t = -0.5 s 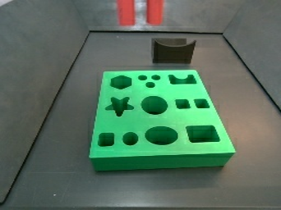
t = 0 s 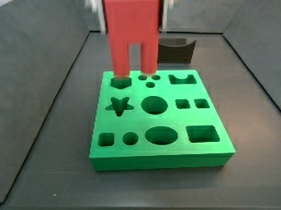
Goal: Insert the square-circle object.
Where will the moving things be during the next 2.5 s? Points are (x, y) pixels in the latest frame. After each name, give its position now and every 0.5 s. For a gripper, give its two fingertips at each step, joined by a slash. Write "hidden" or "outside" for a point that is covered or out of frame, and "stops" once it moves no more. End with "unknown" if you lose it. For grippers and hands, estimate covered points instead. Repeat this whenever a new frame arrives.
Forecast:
red two-pronged square-circle peg: (133, 33) (126, 84) (119, 116) (112, 115) (113, 120) (116, 129)
robot gripper: (105, 33)/(162, 32) (99, 89)/(154, 87) (94, 122)/(147, 120) (85, 120)/(139, 119) (89, 126)/(139, 124) (94, 135)/(140, 134)

